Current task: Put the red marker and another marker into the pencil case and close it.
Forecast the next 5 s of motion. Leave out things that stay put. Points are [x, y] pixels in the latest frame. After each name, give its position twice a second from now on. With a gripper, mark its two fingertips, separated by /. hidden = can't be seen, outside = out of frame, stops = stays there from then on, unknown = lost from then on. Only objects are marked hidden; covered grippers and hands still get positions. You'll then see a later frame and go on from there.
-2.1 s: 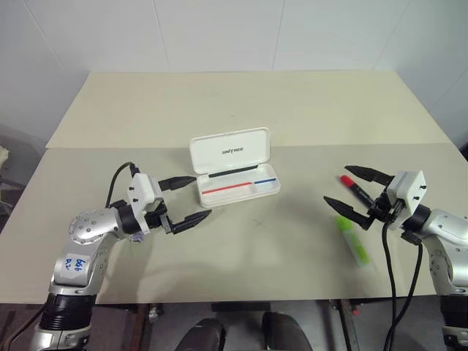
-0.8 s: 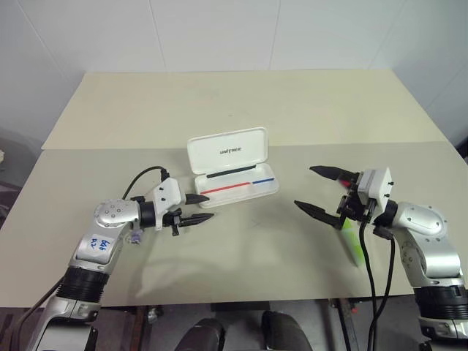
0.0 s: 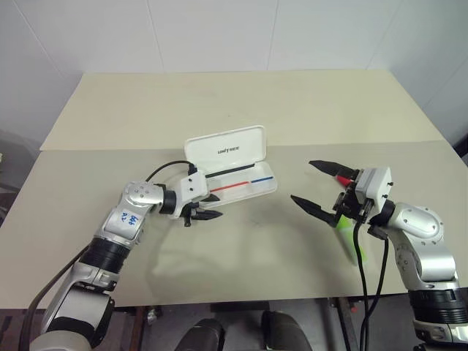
white pencil case: [230, 166] [233, 167] [253, 185] [263, 198] stops
left gripper: [220, 200]/[223, 214] [221, 200]/[224, 205] [235, 218]/[237, 224] [243, 231]/[245, 241] [245, 226]/[248, 254] [247, 224]/[252, 252] [236, 198]/[242, 228] [215, 186]/[222, 217] [199, 177]/[206, 209] [202, 182]/[208, 212] [202, 182]/[207, 214]
right gripper: [309, 162]/[290, 195] [309, 156]/[290, 191] [307, 156]/[289, 190] [305, 158]/[288, 193] [305, 157]/[288, 192] [310, 157]/[293, 190] [341, 159]/[322, 185] [345, 171]/[333, 186] [346, 179]/[341, 187] [341, 173]/[340, 187] [355, 171]/[340, 188]

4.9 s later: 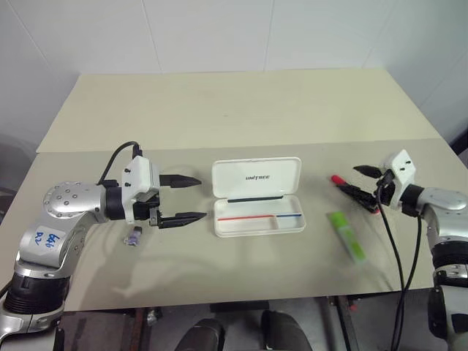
red-capped black marker: [355, 195] [355, 195] [351, 180] [331, 158] [276, 186] [258, 211] [258, 212] [259, 212] [262, 211] stops
left gripper: [202, 182]/[207, 214] [201, 184]/[206, 215] [200, 183]/[205, 215] [196, 187]/[201, 218] [184, 194]/[191, 223] [182, 196]/[189, 225] [184, 195]/[192, 225] [199, 198]/[207, 228] [221, 202]/[227, 234] [238, 205]/[243, 238] [235, 203]/[239, 234]
right gripper: [352, 167]/[337, 186] [365, 185]/[350, 198] [357, 176]/[346, 184] [334, 154]/[328, 164] [279, 180]/[277, 192] [257, 200]/[258, 216] [249, 193]/[253, 224] [279, 192]/[276, 223] [329, 201]/[312, 224] [369, 213]/[339, 227] [352, 238]/[331, 245]

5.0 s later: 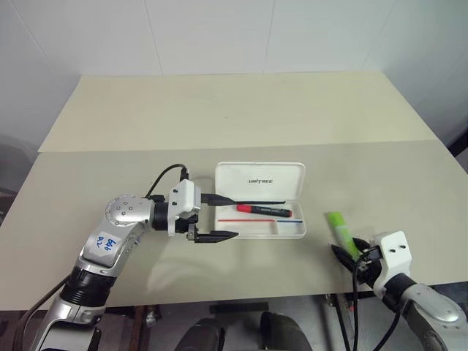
green highlighter: [345, 236] [345, 202] [311, 190] [263, 229] [244, 227] [243, 232] [242, 233] [244, 232] stops
small purple correction tape: [134, 237] hidden [131, 239] [130, 239] [128, 241] [128, 241] hidden hidden hidden [137, 233] [145, 222]
left gripper: [235, 203]/[239, 234] [234, 203]/[237, 233] [207, 207]/[211, 236] [196, 208]/[202, 237] [195, 207]/[202, 236] [195, 205]/[203, 234] [178, 207]/[189, 234] [152, 211]/[170, 232] [133, 220]/[156, 232] [130, 225]/[147, 230] [146, 216]/[153, 220]
right gripper: [352, 238]/[331, 245] [354, 203]/[340, 208] [319, 187]/[312, 200] [267, 222]/[269, 238] [248, 218]/[249, 233] [233, 203]/[238, 235] [251, 181]/[257, 223] [272, 173]/[275, 215] [282, 180]/[287, 220] [287, 183]/[293, 222] [287, 184]/[292, 224]

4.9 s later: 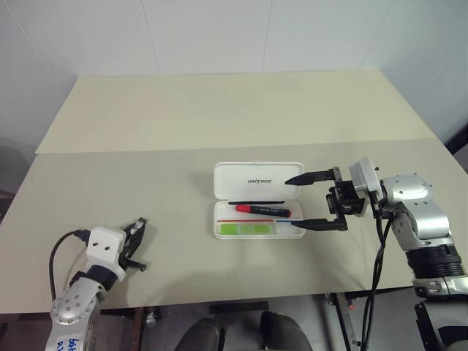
small purple correction tape: [136, 228] [179, 196] [227, 201] [265, 209] [283, 214] [292, 223] stops
left gripper: [137, 222]/[145, 225] [181, 191]/[187, 198] [230, 195]/[235, 204] [268, 204]/[272, 214] [284, 209]/[288, 218] [294, 216]/[298, 226] [301, 217]/[305, 228] [303, 210]/[307, 237] [255, 203]/[262, 226] [213, 197]/[211, 203] [200, 167]/[201, 171]
right gripper: [284, 183]/[290, 223] [296, 190]/[299, 229] [321, 199]/[318, 237] [337, 207]/[332, 247] [338, 205]/[331, 246] [337, 205]/[329, 245] [338, 206]/[330, 245] [337, 202]/[329, 241] [333, 198]/[326, 236] [329, 194]/[323, 230] [330, 191]/[326, 228]

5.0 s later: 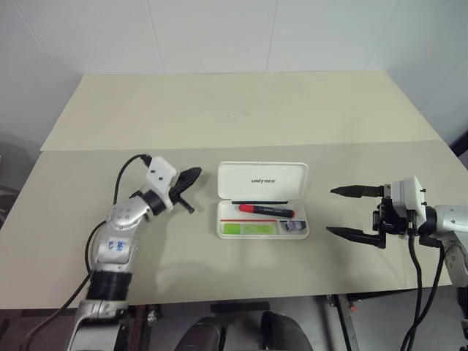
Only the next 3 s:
white pencil case: [263, 201] [261, 201] [268, 211] [274, 220] stops
green highlighter: [250, 230] [248, 230] [254, 232] [259, 234] hidden hidden hidden
left gripper: [200, 167]/[201, 171] [222, 163]/[224, 167] [241, 185]/[242, 189] [259, 206]/[260, 210] [251, 214]/[253, 220] [226, 211]/[231, 222] [201, 208]/[208, 223]
right gripper: [330, 191]/[326, 228] [325, 189]/[320, 224] [332, 189]/[328, 225] [339, 189]/[337, 226] [335, 187]/[333, 224] [327, 186]/[324, 221] [319, 185]/[315, 219]

